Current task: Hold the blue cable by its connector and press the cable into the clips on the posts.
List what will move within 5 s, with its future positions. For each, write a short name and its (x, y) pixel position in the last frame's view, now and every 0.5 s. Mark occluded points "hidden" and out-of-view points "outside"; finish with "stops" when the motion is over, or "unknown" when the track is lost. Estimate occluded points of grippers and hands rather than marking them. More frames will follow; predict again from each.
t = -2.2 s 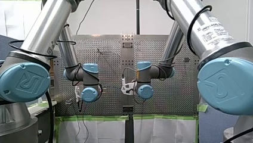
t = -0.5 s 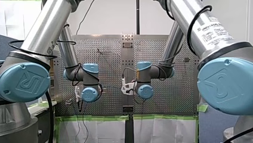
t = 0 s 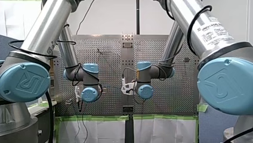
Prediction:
blue cable: (88, 104) (88, 104) (88, 104) (88, 104) (88, 104) (88, 104) (87, 106) (87, 109) (87, 109) (85, 105) (84, 100)
robot's left gripper: (99, 87) (99, 87) (99, 87) (99, 87) (99, 87) (99, 87) (99, 88) (95, 96) (95, 95) (96, 89) (94, 83)
robot's right gripper: (135, 85) (135, 85) (135, 85) (135, 85) (135, 85) (135, 85) (136, 86) (138, 96) (137, 93) (131, 80) (130, 69)

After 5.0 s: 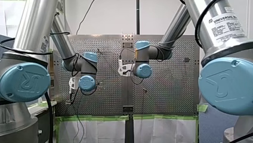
blue cable: (84, 100) (83, 97) (83, 95) (82, 93) (81, 92) (80, 91) (79, 91) (77, 90) (76, 89) (77, 88) (83, 87)
robot's left gripper: (94, 83) (95, 74) (94, 73) (92, 65) (90, 63) (91, 62) (89, 56) (84, 54) (81, 52) (83, 43) (91, 39)
robot's right gripper: (130, 69) (129, 67) (125, 64) (121, 60) (119, 57) (118, 56) (117, 54) (116, 51) (115, 50) (115, 49) (118, 48)

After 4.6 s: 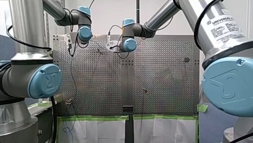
blue cable: (78, 87) (84, 87) (83, 87) (83, 87) (82, 88) (80, 89) (79, 89) (83, 90) (84, 90) (83, 90) (86, 90)
robot's left gripper: (84, 40) (94, 40) (93, 45) (92, 46) (91, 50) (86, 54) (89, 53) (90, 50) (91, 50) (92, 51) (92, 52)
robot's right gripper: (115, 49) (119, 48) (121, 48) (122, 48) (121, 50) (122, 51) (122, 51) (121, 50) (122, 50) (123, 51) (125, 51)

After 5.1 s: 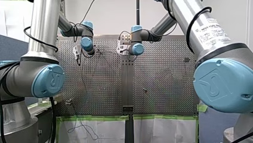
blue cable: (87, 90) (87, 91) (87, 91) (86, 90) (85, 89) (86, 90) (88, 91) (89, 90) (90, 90) (93, 89) (89, 90)
robot's left gripper: (92, 51) (91, 54) (91, 54) (92, 48) (90, 47) (89, 51) (91, 53) (91, 51) (95, 49) (98, 46) (99, 51)
robot's right gripper: (125, 52) (126, 54) (128, 54) (130, 54) (132, 53) stops

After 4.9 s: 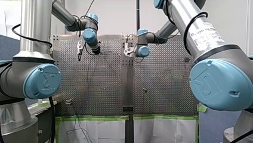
robot's left gripper: (98, 51) (102, 49) (103, 52) (104, 53) (107, 48) (108, 52) stops

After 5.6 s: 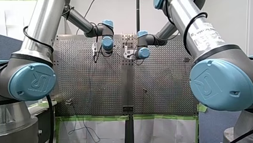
blue cable: (91, 90) (91, 88) (90, 85) (90, 83) (91, 79) (92, 75) (91, 74) (93, 73) (94, 73) stops
robot's left gripper: (110, 50) (114, 48) (117, 54) (121, 63) (126, 68) (130, 73) (132, 76) (133, 84) (133, 92) (134, 91) (136, 92)
robot's right gripper: (132, 57) (135, 64) (139, 65) (143, 70) (149, 74) (153, 81) (156, 85) (156, 88) (155, 87) (156, 89) (157, 95)

